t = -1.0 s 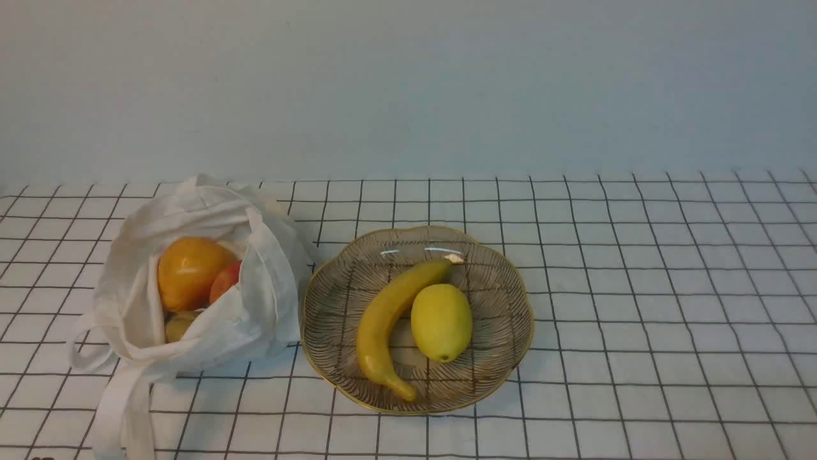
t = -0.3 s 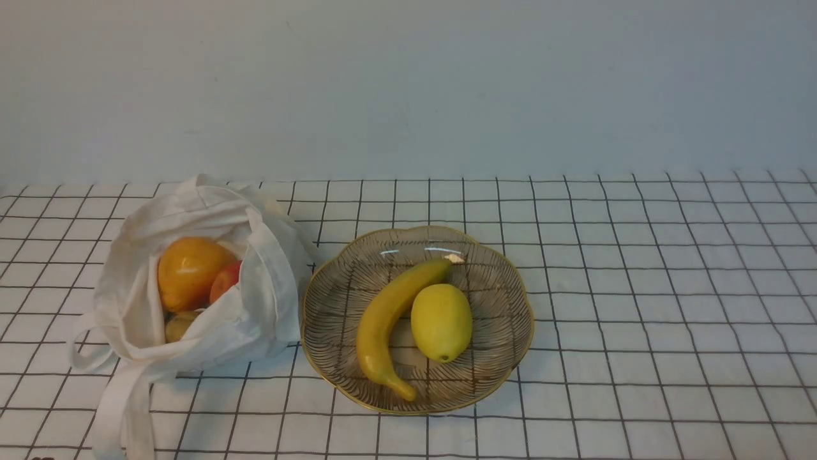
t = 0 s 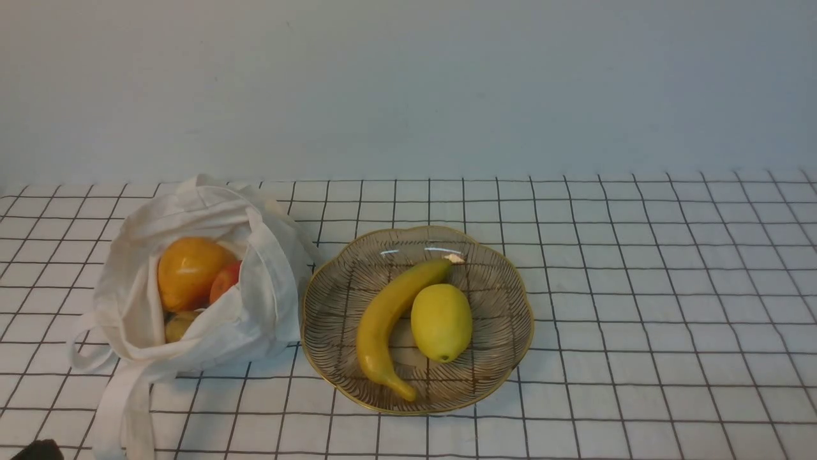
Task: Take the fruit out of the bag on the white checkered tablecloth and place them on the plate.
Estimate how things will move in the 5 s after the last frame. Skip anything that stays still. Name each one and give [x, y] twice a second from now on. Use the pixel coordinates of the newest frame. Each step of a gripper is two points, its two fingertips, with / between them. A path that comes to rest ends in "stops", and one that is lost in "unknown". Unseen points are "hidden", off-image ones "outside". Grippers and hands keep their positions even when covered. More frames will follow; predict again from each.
orange-red pear: [195, 275] [195, 275] [195, 275] [195, 275] [195, 275] [183, 268] [156, 248] [146, 224] [336, 239] [347, 282] [350, 285]
robot's left gripper: [48, 458]/[48, 458] outside [103, 282]/[103, 282] [162, 235]/[162, 235] [158, 242]/[212, 253] [170, 245]/[228, 259] [153, 249]/[206, 264] [113, 178]/[181, 187] [306, 196]/[362, 211] [320, 243]/[376, 257] [312, 138]/[345, 147]

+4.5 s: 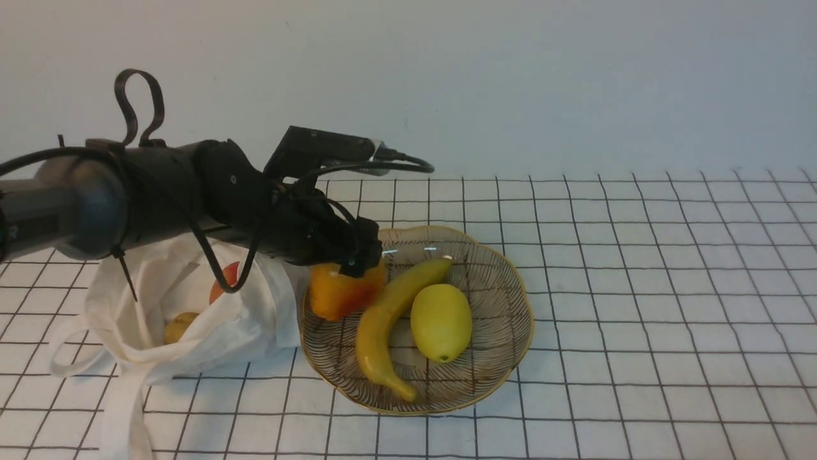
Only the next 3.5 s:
yellow banana: [387, 325] [395, 326] [403, 327] stops
robot's left gripper: [320, 243]/[376, 257] [312, 138]/[345, 147] [121, 133]/[121, 133] outside [15, 380]/[15, 380] outside stops

